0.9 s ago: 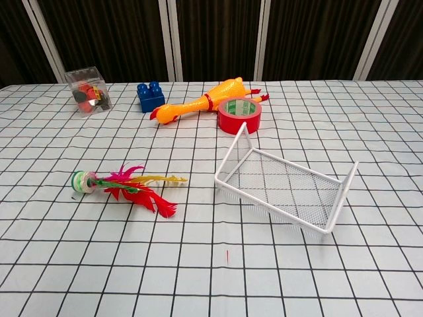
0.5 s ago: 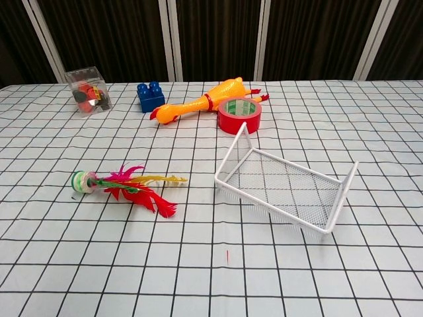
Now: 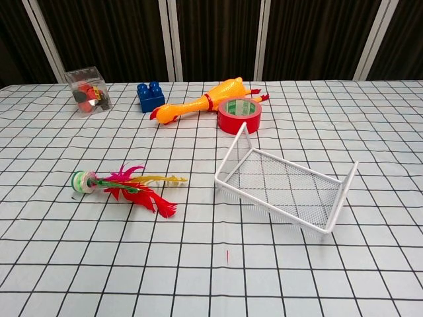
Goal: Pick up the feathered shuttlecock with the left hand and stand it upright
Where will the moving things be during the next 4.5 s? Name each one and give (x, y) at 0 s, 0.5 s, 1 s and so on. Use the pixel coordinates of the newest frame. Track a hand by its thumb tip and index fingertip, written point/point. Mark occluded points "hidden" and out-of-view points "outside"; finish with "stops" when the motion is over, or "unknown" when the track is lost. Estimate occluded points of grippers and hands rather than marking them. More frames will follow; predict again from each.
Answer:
multicolored feathered shuttlecock: (127, 188) (127, 188) (127, 188) (127, 188) (126, 187) (120, 183) (103, 158) (101, 149) (96, 150) (73, 147)
left robot hand: outside (81, 190)/(94, 164) (123, 192)/(129, 180) (132, 195)/(137, 184) (126, 190)/(128, 185) (113, 170)/(113, 163) (83, 141)/(82, 135) (75, 134)/(74, 128) (76, 140)/(78, 126) (65, 155)/(80, 100)

